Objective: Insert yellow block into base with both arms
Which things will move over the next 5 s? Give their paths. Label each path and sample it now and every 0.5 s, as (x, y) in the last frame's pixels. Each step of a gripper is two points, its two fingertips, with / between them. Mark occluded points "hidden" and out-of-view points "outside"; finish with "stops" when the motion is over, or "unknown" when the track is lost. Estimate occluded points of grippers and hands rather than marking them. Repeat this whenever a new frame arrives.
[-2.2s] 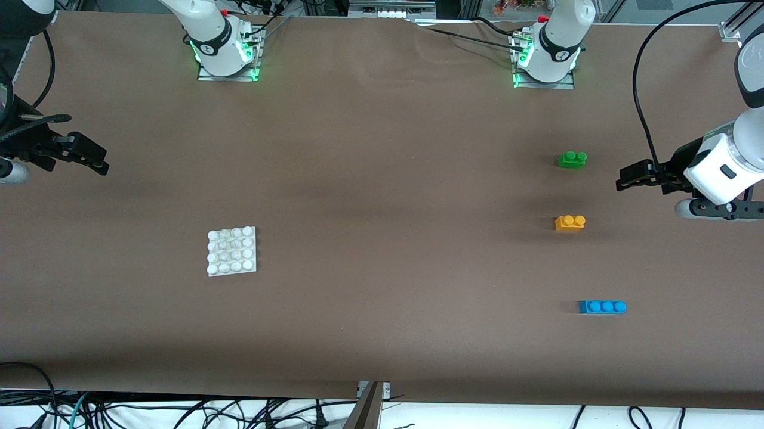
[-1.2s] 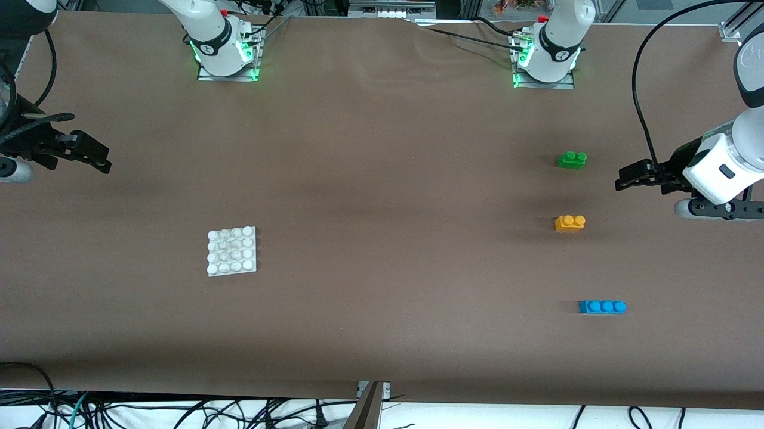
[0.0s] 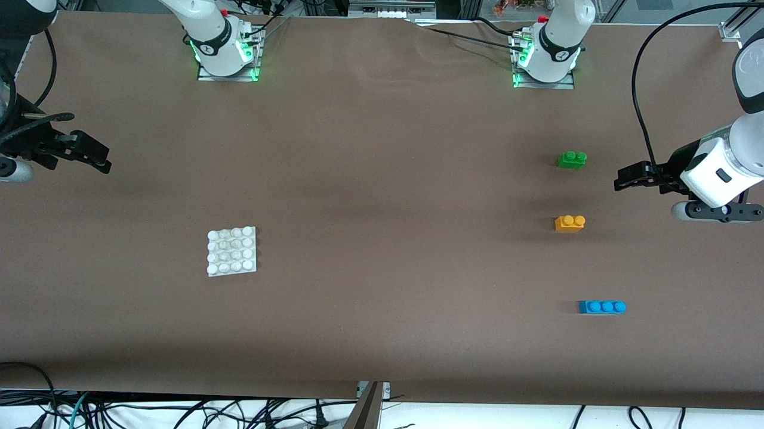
robot's right gripper: (58, 165)/(107, 169) (58, 165)/(107, 169) (58, 165)/(106, 169) (58, 166)/(106, 169) (58, 166)/(106, 169) (57, 166)/(106, 170) (56, 168)/(105, 171) (56, 169)/(104, 172) (64, 177)/(111, 181) (118, 213)/(160, 213) (146, 236)/(185, 236)

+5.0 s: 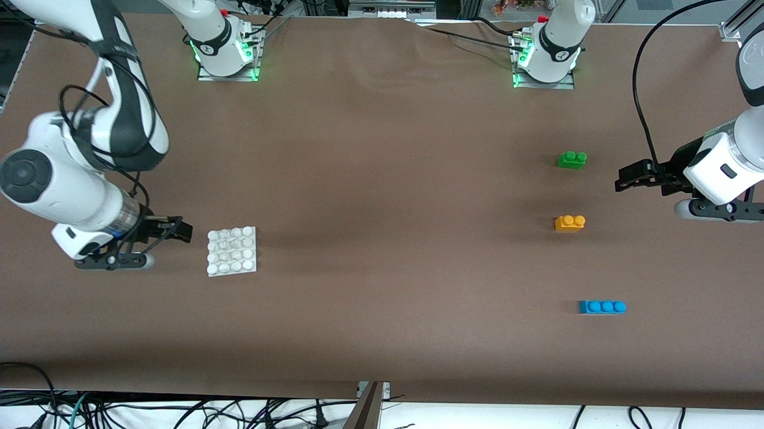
white studded base plate: (232, 251) (232, 251) (232, 251) (232, 251) (243, 250) (255, 248) (299, 240) (345, 230) (375, 220) (406, 211) (409, 210)
robot's right gripper: (148, 238)/(187, 237) (188, 254)/(220, 254) (198, 253)/(228, 252) (203, 254)/(228, 254) (210, 254)/(231, 253) (233, 250)/(254, 251) (276, 240)/(297, 242) (325, 229)/(345, 231) (364, 219)/(385, 220) (386, 212)/(406, 212) (387, 210)/(409, 211)

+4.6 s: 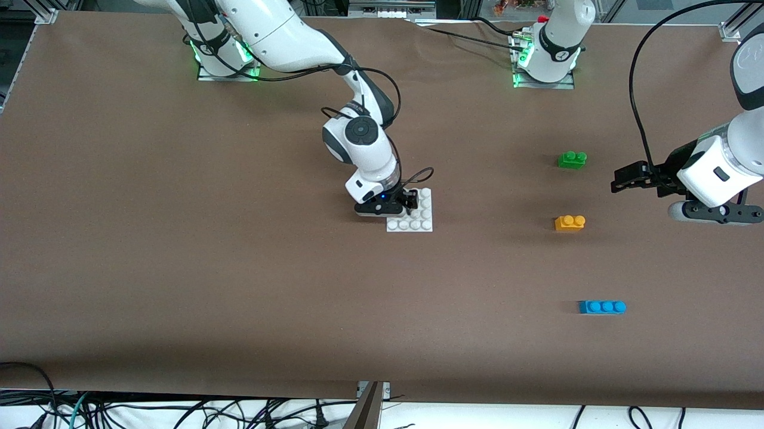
robot's left gripper: (613, 188)/(656, 192) (613, 188)/(656, 192) (614, 188)/(657, 192) (614, 189)/(656, 192) (609, 193)/(650, 196) (610, 207)/(650, 208) (603, 211)/(641, 213) (592, 222)/(628, 224) (583, 225)/(618, 228) (568, 221)/(600, 224) (561, 218)/(592, 221)
robot's right gripper: (388, 211)/(408, 211) (385, 210)/(408, 212) (360, 209)/(391, 215) (270, 233)/(310, 237) (162, 207)/(206, 210) (126, 177)/(171, 181) (111, 172)/(156, 178) stops

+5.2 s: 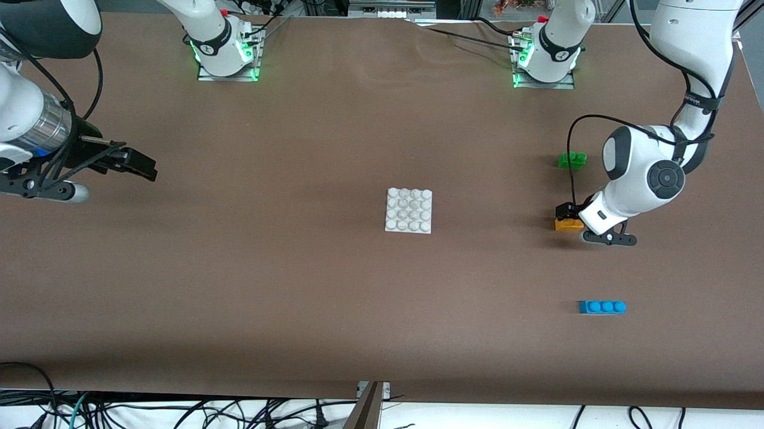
yellow block: (569, 223) (569, 223) (569, 223) (566, 222) (562, 224) hidden hidden hidden hidden (417, 199) (415, 199)
robot's left gripper: (559, 218)/(590, 221) (556, 219)/(586, 222) (553, 219)/(581, 223) (555, 221)/(576, 223) (544, 220)/(567, 224) (480, 207)/(504, 213) (417, 187)/(440, 193) (401, 184)/(424, 190) (398, 190)/(420, 195) (401, 193)/(423, 197) (402, 194)/(424, 197)

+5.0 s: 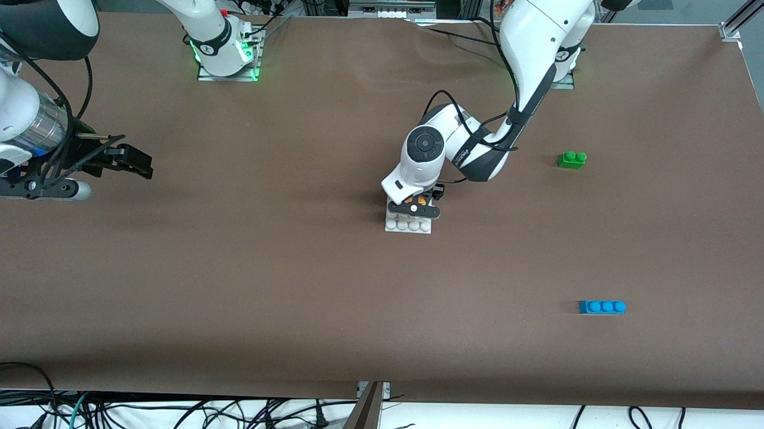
robot's left gripper: (402, 194)/(424, 197) (400, 195)/(422, 198) (399, 196)/(421, 200) (399, 196)/(421, 200) (398, 196)/(420, 199) (397, 196)/(419, 199) (398, 196)/(419, 199) (396, 196)/(422, 199) (394, 199)/(425, 203) (419, 202)/(458, 200) (541, 214)/(584, 214)

